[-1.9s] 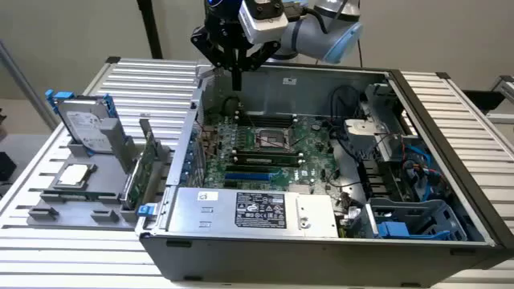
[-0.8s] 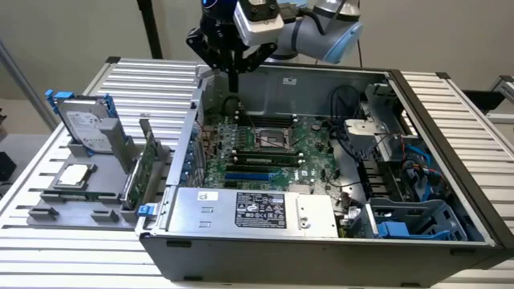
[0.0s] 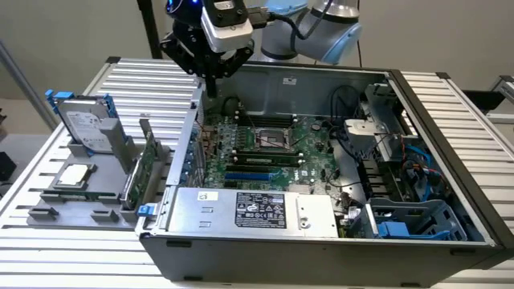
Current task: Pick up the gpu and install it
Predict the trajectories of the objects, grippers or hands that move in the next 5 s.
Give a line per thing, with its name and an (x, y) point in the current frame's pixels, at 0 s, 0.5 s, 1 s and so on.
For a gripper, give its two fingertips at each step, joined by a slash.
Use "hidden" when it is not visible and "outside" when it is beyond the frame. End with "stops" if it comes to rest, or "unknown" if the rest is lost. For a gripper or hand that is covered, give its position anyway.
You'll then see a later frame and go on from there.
gripper: (213, 95)/(213, 95) (198, 97)/(198, 97) (183, 99)/(183, 99) (166, 102)/(166, 102) (151, 105)/(151, 105) (135, 107)/(135, 107) (121, 111)/(121, 111) (120, 111)/(120, 111) (120, 111)/(120, 111) (120, 111)/(120, 111) (145, 106)/(90, 103)

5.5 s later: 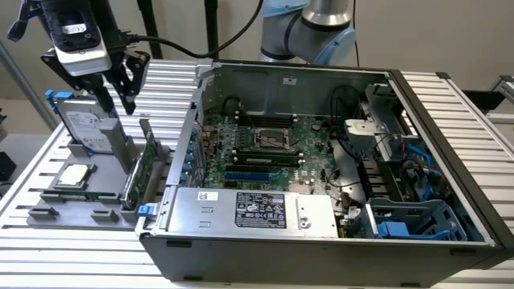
gripper: (145, 107)/(90, 103) (146, 112)/(92, 108) (146, 118)/(93, 114) (146, 124)/(94, 121) (146, 131)/(94, 128) (146, 137)/(94, 134) (147, 142)/(96, 139) (148, 146)/(98, 143) (149, 150)/(100, 147) (151, 154)/(102, 150) (152, 158)/(104, 154)

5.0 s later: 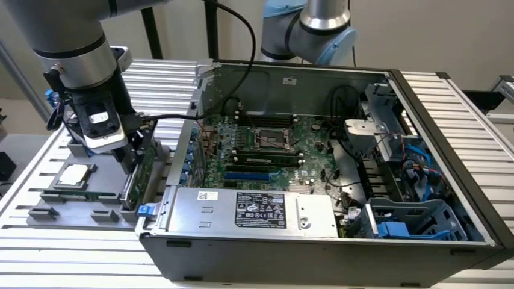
gripper: (152, 158)/(104, 154) (154, 162)/(106, 158) (156, 165)/(109, 162) (157, 167)/(111, 164) (158, 167)/(112, 164) (158, 167)/(112, 164) (158, 167)/(113, 164) (158, 168)/(113, 164) (158, 168)/(113, 164) (158, 168)/(113, 164) (138, 170)/(138, 170)

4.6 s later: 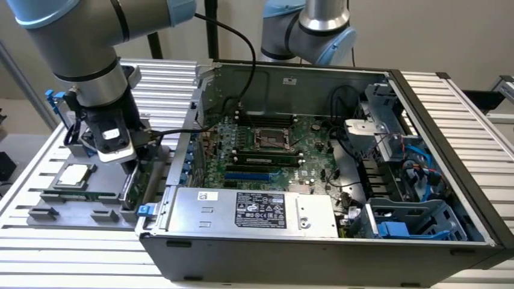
green graphics card: (140, 171) (139, 171) (139, 171) (139, 171) (139, 171) (137, 168) (134, 164) (131, 160) (129, 156) (125, 150) (121, 141)
gripper: (157, 168)/(115, 164) (138, 170)/(138, 170) (137, 170)/(137, 170) (137, 170)/(137, 170) (137, 170)/(137, 170) (137, 169)/(137, 169) (135, 164)/(135, 164) (131, 156)/(131, 156) (127, 147)/(127, 147) (123, 137)/(123, 137) (119, 127)/(119, 127)

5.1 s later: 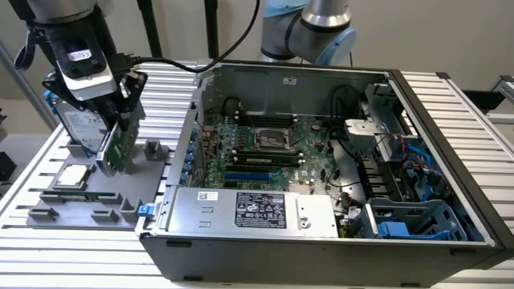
green graphics card: (120, 140) (127, 126) (136, 115) (152, 111) (169, 107) (185, 103) (202, 99) (223, 105) (244, 111) (260, 115) (272, 118)
gripper: (118, 125)/(118, 125) (121, 114)/(121, 114) (132, 101)/(132, 101) (146, 86)/(146, 86) (165, 82)/(165, 82) (186, 83)/(186, 83) (205, 84)/(205, 84) (225, 90)/(225, 90) (244, 97)/(244, 97) (262, 101)/(262, 101) (273, 104)/(273, 104)

